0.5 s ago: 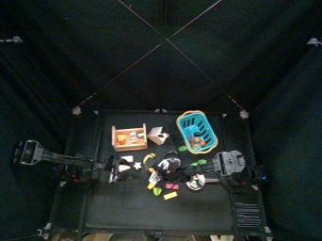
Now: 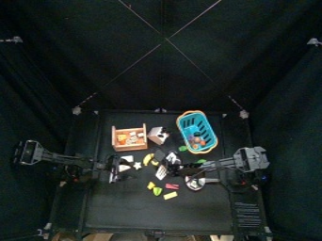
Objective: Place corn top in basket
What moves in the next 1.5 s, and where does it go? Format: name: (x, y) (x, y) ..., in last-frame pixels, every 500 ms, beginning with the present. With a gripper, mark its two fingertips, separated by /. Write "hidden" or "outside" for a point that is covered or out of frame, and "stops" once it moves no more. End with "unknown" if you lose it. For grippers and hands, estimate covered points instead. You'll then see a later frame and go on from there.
yellow toy corn top: (154, 163) (179, 141) (190, 130) hidden
robot's right gripper: (150, 168)/(155, 160) (170, 152)/(176, 145) (187, 131)/(194, 128) (186, 130)/(194, 127)

